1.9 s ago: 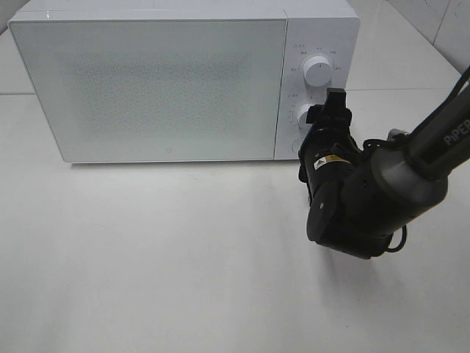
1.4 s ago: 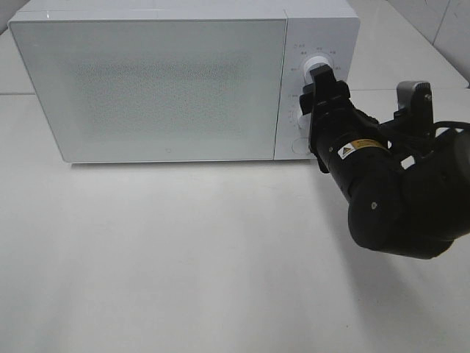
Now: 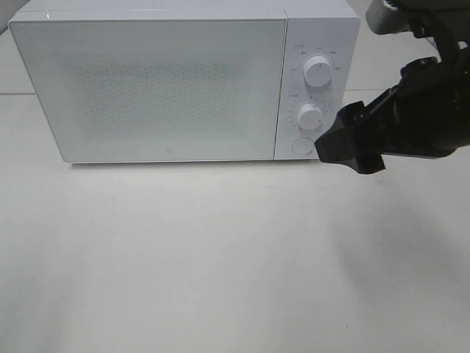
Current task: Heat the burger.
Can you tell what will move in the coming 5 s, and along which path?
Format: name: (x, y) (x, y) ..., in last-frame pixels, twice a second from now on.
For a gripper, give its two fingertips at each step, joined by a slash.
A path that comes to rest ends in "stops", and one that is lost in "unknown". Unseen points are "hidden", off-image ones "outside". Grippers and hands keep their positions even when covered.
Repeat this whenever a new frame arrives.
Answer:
black robot gripper: (317, 146)/(341, 113) outside outside outside outside outside outside outside (421, 83)/(427, 66) (391, 122)/(400, 98) (361, 161)/(372, 130)

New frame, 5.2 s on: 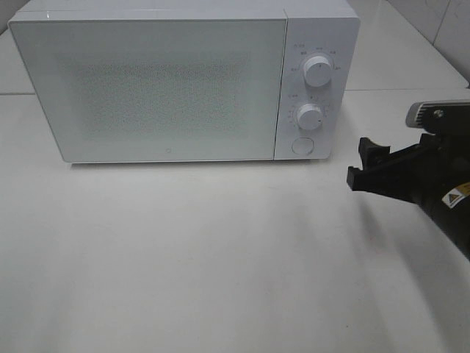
black robot gripper: (349, 176)/(361, 143) (315, 199)/(330, 165) (321, 174)/(341, 157) (355, 176)/(353, 162) (348, 168)/(347, 156) (341, 160)/(340, 151) (310, 162)/(309, 153) (303, 155)/(303, 146) (301, 151)/(301, 144) stops

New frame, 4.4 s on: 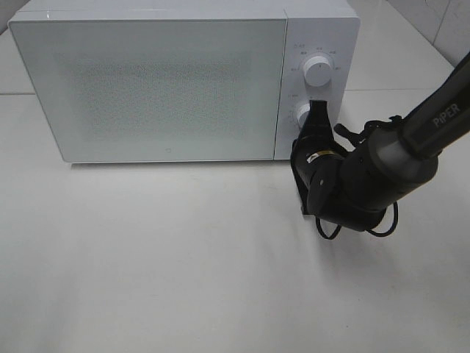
white microwave door: (153, 90) (153, 90) (153, 90) (139, 120) (106, 152) (71, 174) (60, 181) stops
black robot gripper: (300, 150)/(300, 143) (300, 149)/(300, 142) (299, 149)/(299, 143) (298, 149)/(298, 143) (298, 149)/(298, 143) (299, 148)/(299, 141) (301, 147)/(301, 140) (305, 157)/(305, 152) (283, 169)/(285, 161) (296, 194)/(300, 186) (324, 194)/(333, 188)

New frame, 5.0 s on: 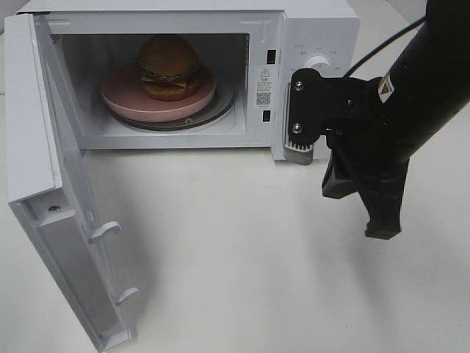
black robot gripper: (324, 194)/(333, 188) (334, 147)/(344, 140) (297, 158)/(308, 149) (236, 154)/(251, 143) (203, 139)/(217, 129) (188, 138)/(199, 124) (176, 136)/(184, 118) (171, 131)/(178, 114) (166, 124)/(170, 114) (163, 120)/(166, 113) (158, 124)/(160, 118)

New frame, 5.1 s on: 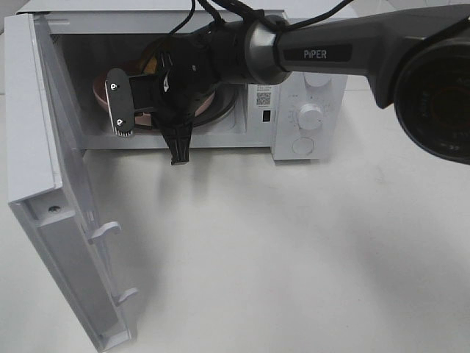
pink plate: (154, 91) (151, 102) (162, 112) (180, 116) (213, 123) (251, 131) (309, 160) (378, 184) (436, 191) (469, 193) (469, 219)
burger: (171, 70) (168, 79) (181, 89) (202, 92) (237, 96) (277, 101) (332, 126) (397, 149) (455, 162) hidden hidden
black robot gripper: (157, 125)/(159, 119) (155, 138)/(156, 132) (172, 153)/(173, 146) (193, 165)/(193, 157) (229, 185)/(226, 174) (273, 205)/(268, 189) (330, 239)/(326, 221) (394, 266)/(389, 247) (437, 267)/(435, 246) (469, 268)/(469, 250) (469, 262)/(469, 247)

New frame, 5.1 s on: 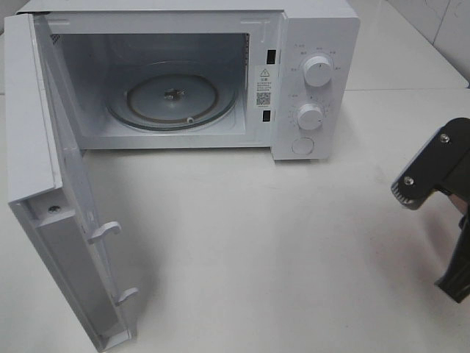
pink plate: (469, 224) hidden (469, 257) stops
black robot gripper: (469, 261)/(469, 246) (466, 254)/(466, 239) (452, 265)/(452, 252) (440, 272)/(443, 256) (413, 264)/(424, 242) (391, 232)/(410, 207) outside outside outside outside outside

